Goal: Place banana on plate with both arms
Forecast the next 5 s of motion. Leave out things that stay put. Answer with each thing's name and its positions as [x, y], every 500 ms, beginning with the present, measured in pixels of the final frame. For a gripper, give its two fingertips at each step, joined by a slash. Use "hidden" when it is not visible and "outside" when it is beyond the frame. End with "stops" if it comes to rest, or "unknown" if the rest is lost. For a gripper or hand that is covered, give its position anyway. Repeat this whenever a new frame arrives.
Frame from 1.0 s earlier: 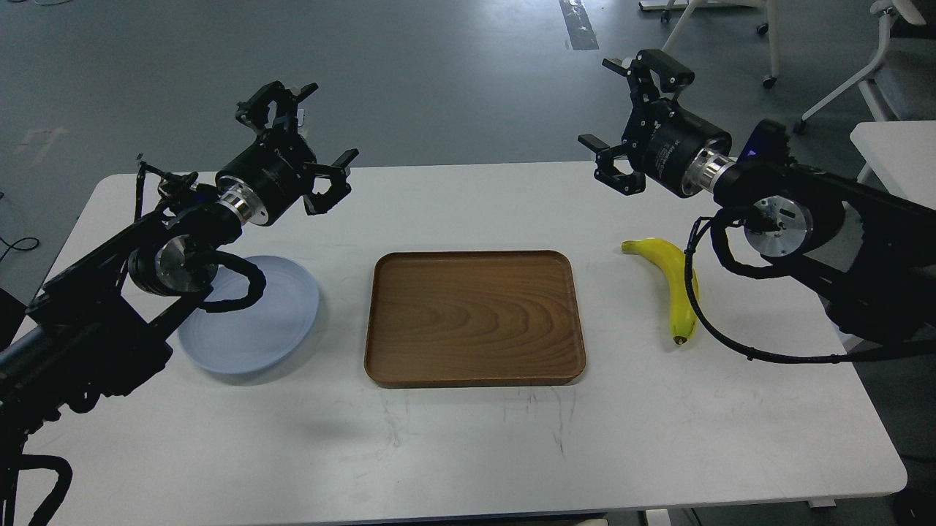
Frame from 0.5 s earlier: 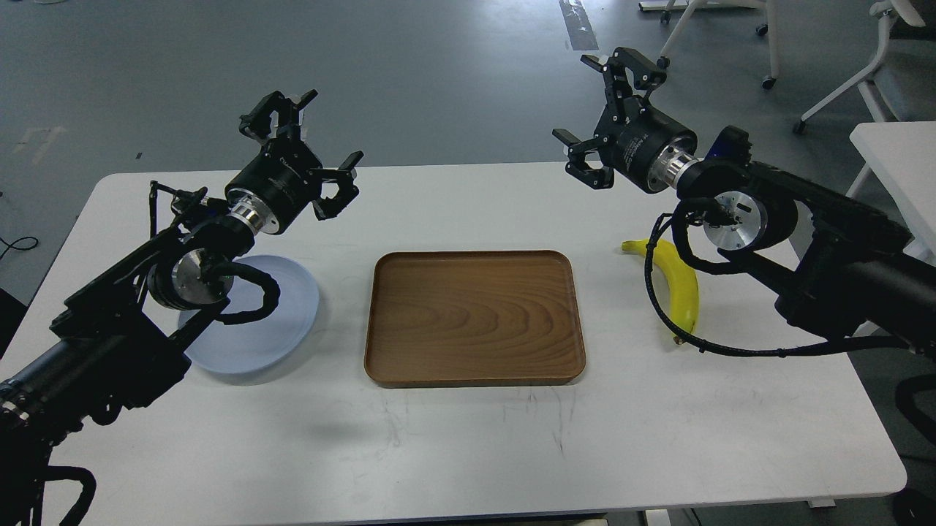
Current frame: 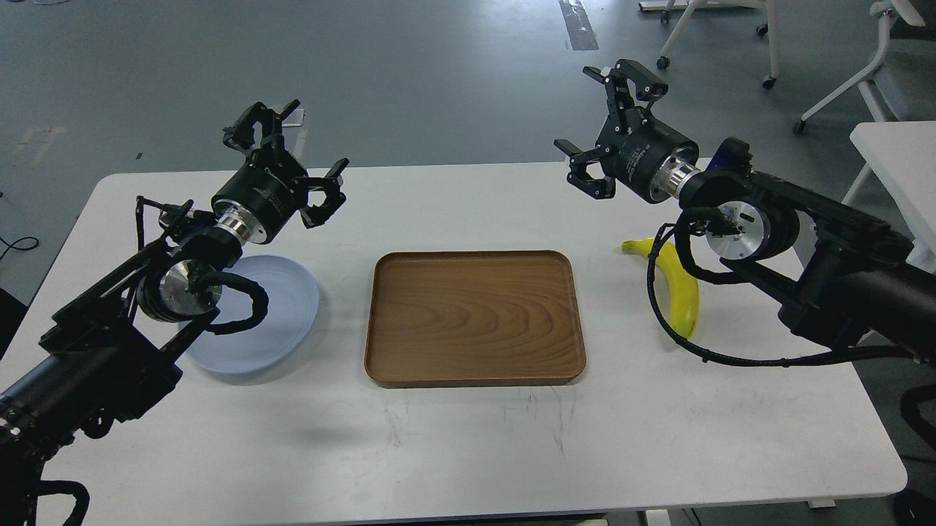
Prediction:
light blue plate: [249, 314] [249, 314] [249, 314] [249, 314] [249, 314] [249, 314] [249, 314] [249, 314] [249, 314] [242, 324] [315, 311]
robot's left gripper: [290, 101]/[338, 153] [285, 98]/[333, 150] [289, 97]/[336, 151] [286, 95]/[330, 150] [302, 112]/[277, 139] [253, 232]/[205, 222] [217, 291]/[166, 281] [217, 298]/[168, 297] [201, 320]/[181, 320] [183, 319]/[183, 319] [202, 264]/[202, 264]
robot's right gripper: [592, 67]/[562, 134] [590, 78]/[561, 143] [595, 77]/[565, 142] [594, 76]/[564, 142] [598, 79]/[569, 143] [607, 75]/[577, 140] [614, 77]/[585, 142] [616, 82]/[587, 147] [616, 82]/[587, 146] [619, 84]/[590, 147] [628, 82]/[597, 145]

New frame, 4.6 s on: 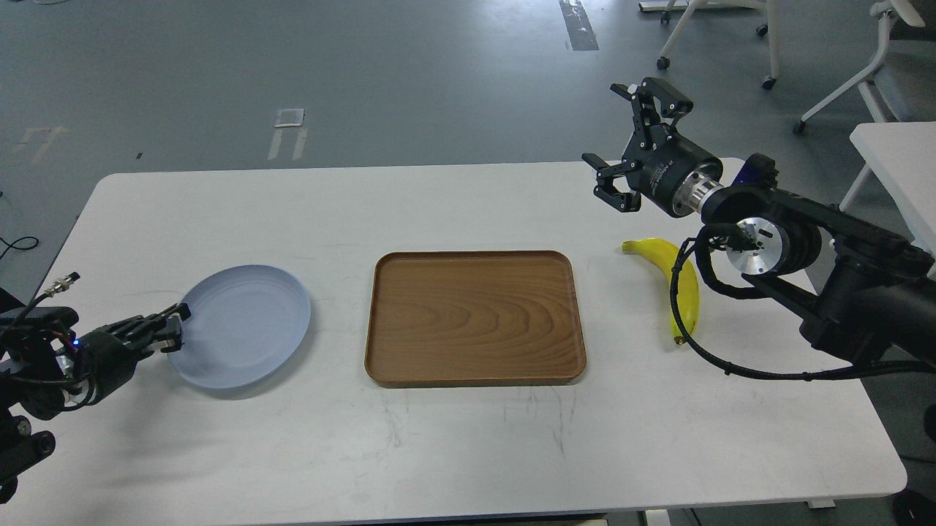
light blue plate: [240, 327] [337, 306] [423, 293] [461, 310] [470, 312] stops
yellow banana: [673, 282] [673, 282] [673, 282] [673, 282] [673, 282] [673, 282] [673, 282] [671, 279] [614, 240] [554, 260] [497, 285]
robot's left gripper: [185, 314]/[185, 314] [222, 240]/[222, 240] [391, 247]/[391, 247] [425, 265]/[425, 265] [453, 257]/[413, 249] [432, 119]/[407, 151] [383, 36]/[397, 99] [358, 37]/[373, 100] [347, 46]/[362, 107] [322, 42]/[338, 104] [299, 47]/[316, 109]
robot's right gripper: [620, 84]/[590, 148] [632, 80]/[601, 144] [686, 59]/[650, 124] [698, 57]/[661, 123] [698, 62]/[662, 128] [697, 120]/[717, 163] [686, 267]/[733, 266] [667, 280]/[693, 277] [625, 236]/[630, 235] [498, 275]/[502, 271] [465, 299]/[502, 269]

